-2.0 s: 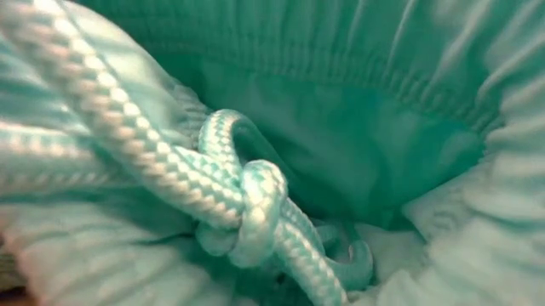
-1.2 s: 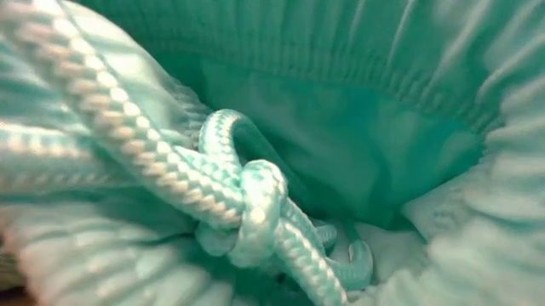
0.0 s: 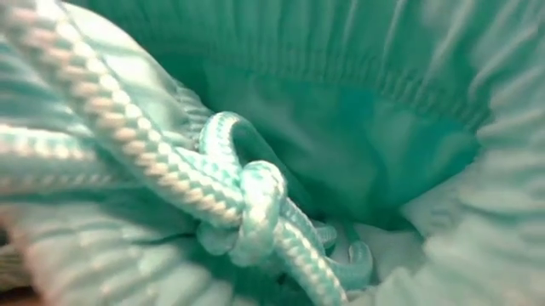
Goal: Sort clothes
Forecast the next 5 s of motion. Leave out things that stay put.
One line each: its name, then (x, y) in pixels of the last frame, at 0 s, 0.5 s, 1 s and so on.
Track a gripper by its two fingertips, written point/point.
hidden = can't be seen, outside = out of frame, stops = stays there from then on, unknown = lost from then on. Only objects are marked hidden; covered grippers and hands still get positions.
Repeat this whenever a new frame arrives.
teal drawstring shorts: (272, 153) (219, 143) (174, 92) (140, 23) (108, 20) (99, 22) (102, 27) (102, 28) (102, 30) (104, 34) (104, 35)

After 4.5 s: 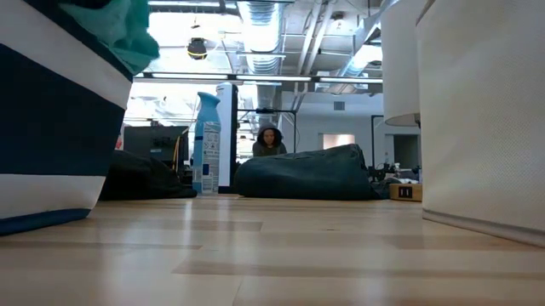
teal drawstring shorts: (104, 34) (104, 35) (104, 36) (104, 36) (104, 36) (79, 31) (41, 25) hidden hidden (34, 47) (34, 47)

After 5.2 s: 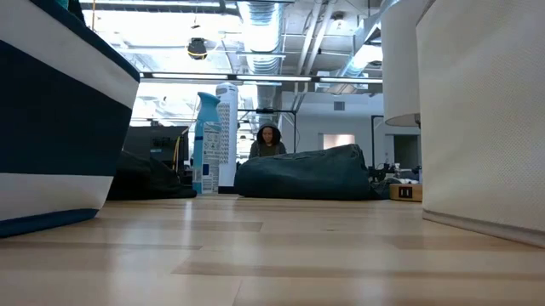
black garment: (132, 177) (132, 177) (132, 177) (132, 177) (132, 177) (133, 178) (139, 160) (155, 100) (196, 40) (260, 22) hidden
black robot gripper: (66, 36)/(85, 32) (123, 80)/(139, 77) (123, 114)/(140, 112) (109, 126)/(130, 126) (99, 150)/(121, 152) (104, 167)/(116, 168) (110, 127)/(116, 127) (111, 72)/(117, 72) outside outside outside

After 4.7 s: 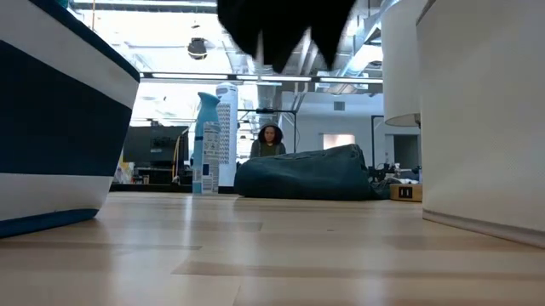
black robot gripper: outside outside outside outside outside outside (306, 94)/(324, 86) (294, 127)/(315, 122) (288, 149)/(310, 144) (284, 169)/(310, 168) (282, 176)/(311, 176)

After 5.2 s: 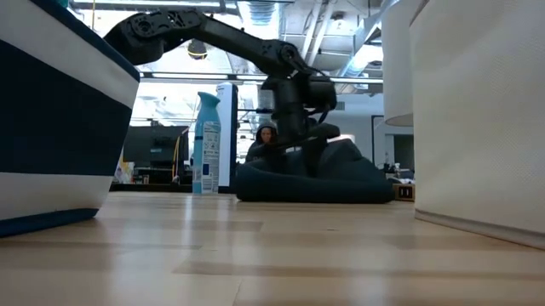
dark blue jeans: (314, 177) (320, 177) (319, 178) (314, 169) (309, 160) (304, 151) (310, 133) (315, 116) (321, 98) (313, 102) (417, 132)
black robot gripper: (283, 176)/(312, 176) (295, 173)/(310, 168) (287, 184)/(295, 185) (284, 160)/(292, 161) (280, 135)/(288, 136) (277, 111)/(284, 111) outside outside outside outside outside

